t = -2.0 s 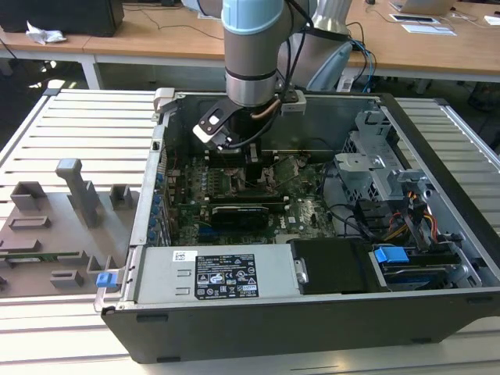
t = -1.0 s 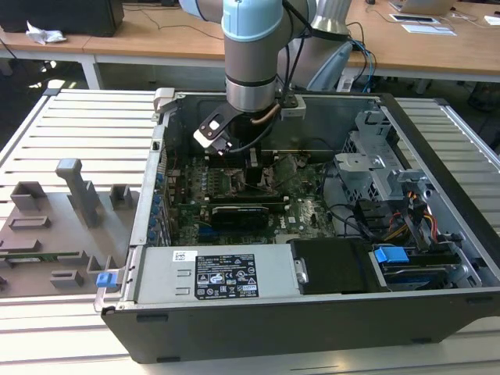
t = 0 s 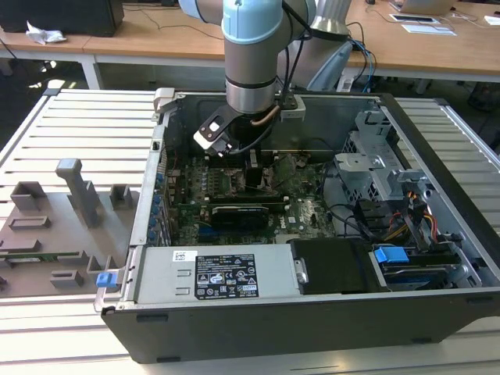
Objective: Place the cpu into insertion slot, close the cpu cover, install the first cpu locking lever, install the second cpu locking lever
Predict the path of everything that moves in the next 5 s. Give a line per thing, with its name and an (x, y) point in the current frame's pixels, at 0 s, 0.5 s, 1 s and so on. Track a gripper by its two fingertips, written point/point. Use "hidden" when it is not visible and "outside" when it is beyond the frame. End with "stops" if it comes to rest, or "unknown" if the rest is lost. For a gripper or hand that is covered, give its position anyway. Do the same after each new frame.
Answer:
gripper: (251, 191)/(248, 175) (250, 191)/(247, 173) (248, 190)/(245, 172) (248, 190)/(245, 172) (248, 187)/(245, 169) (247, 181)/(246, 176) (247, 181)/(247, 181) (249, 183)/(249, 183) (252, 181)/(252, 181) (253, 176)/(253, 176) (254, 164)/(254, 164)

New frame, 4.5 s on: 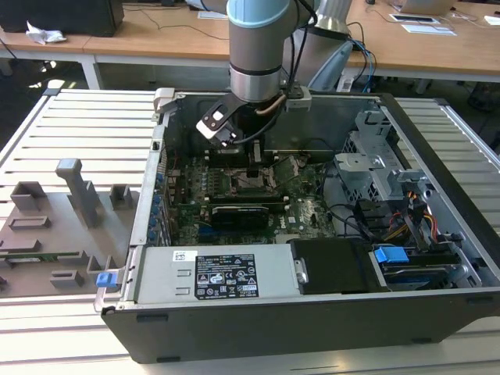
gripper: (253, 176)/(253, 176) (254, 164)/(254, 164) (255, 158)/(255, 158) (255, 151)/(255, 150) (256, 145)/(256, 145) (257, 140)/(257, 140) (257, 135)/(257, 134) (258, 126)/(258, 126) (258, 125)/(258, 125) (258, 125)/(258, 125) (265, 125)/(265, 125)

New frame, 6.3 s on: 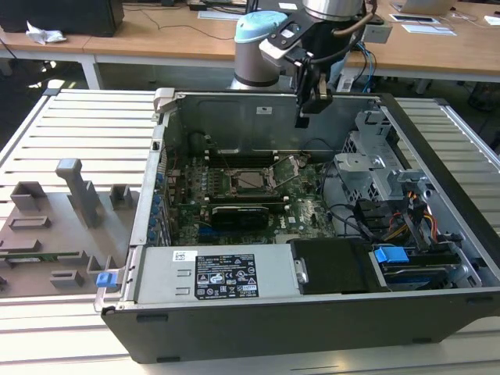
gripper: (300, 128)/(300, 128) (301, 133)/(301, 133) (301, 138)/(301, 138) (305, 142)/(305, 141) (309, 144)/(309, 144) (309, 147)/(309, 147) (309, 150)/(308, 150) (308, 154)/(308, 154) (307, 158)/(307, 157) (307, 161)/(307, 160) (306, 163)/(306, 163)

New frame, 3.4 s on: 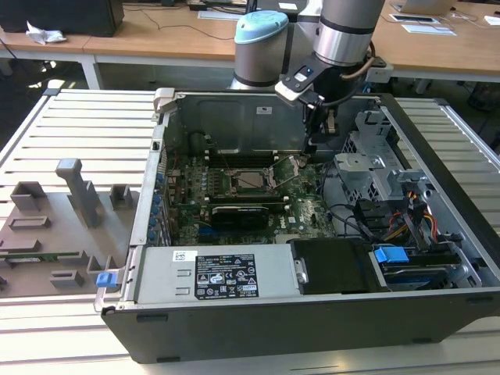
metal cpu cover: (284, 171) (284, 171) (284, 171) (284, 171) (283, 171) (281, 169) (278, 168) (275, 167) stops
gripper: (308, 153)/(308, 153) (307, 157)/(307, 157) (306, 160)/(306, 160) (306, 162)/(306, 162) (302, 165)/(302, 164) (295, 165)/(295, 164) (292, 165)/(292, 164) (290, 165)/(289, 165) (288, 165)/(288, 165) stops

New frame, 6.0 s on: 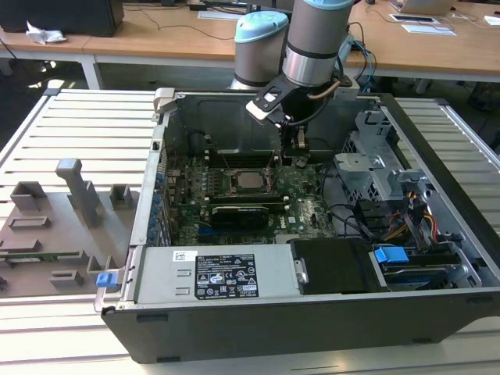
metal cpu cover: (272, 166) (271, 166) (270, 166) (270, 166) (264, 171) (258, 175) (252, 179) stops
gripper: (284, 165)/(284, 165) (283, 165)/(283, 165) (282, 165)/(282, 165) (280, 165)/(280, 165) (278, 165)/(278, 165) (277, 165)/(277, 165) (275, 165)/(275, 165) (272, 165)/(272, 165) (267, 165)/(267, 165) (263, 166)/(263, 166) (262, 167)/(262, 167)

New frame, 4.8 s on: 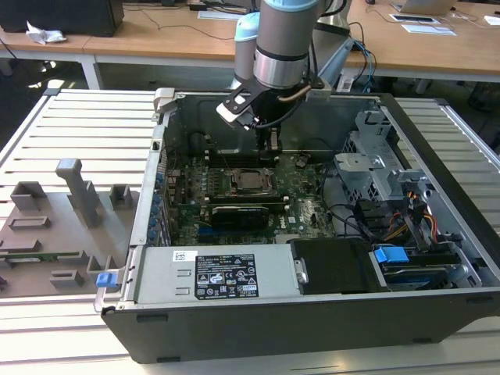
gripper: (262, 167)/(262, 166) (261, 168)/(261, 168) (259, 172)/(259, 172) (256, 174)/(256, 174) (243, 174)/(243, 174) (236, 176)/(236, 176) (233, 177)/(233, 177) (234, 178)/(233, 178) (235, 178)/(235, 178) (241, 178)/(241, 178) (251, 179)/(251, 179)

